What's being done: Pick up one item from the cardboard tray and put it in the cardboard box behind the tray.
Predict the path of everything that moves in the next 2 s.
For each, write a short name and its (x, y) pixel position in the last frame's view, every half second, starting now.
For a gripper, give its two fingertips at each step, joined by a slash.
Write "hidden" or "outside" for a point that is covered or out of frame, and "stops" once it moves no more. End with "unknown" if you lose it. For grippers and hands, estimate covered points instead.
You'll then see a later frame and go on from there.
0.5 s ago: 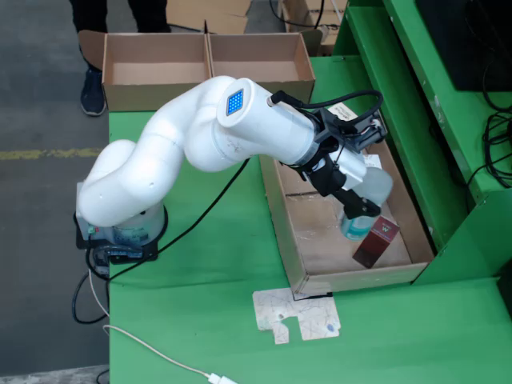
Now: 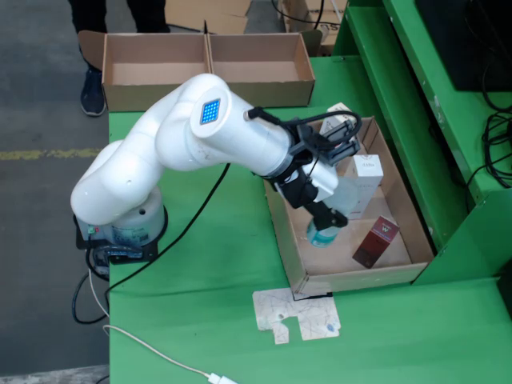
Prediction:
clear bottle with teal label: (332, 212) (309, 214) (299, 209) (285, 203) (274, 204)
black two-finger gripper: (341, 222)/(336, 198) (317, 226)/(314, 200) (307, 219)/(305, 195) (294, 214)/(291, 189) (283, 214)/(279, 190)

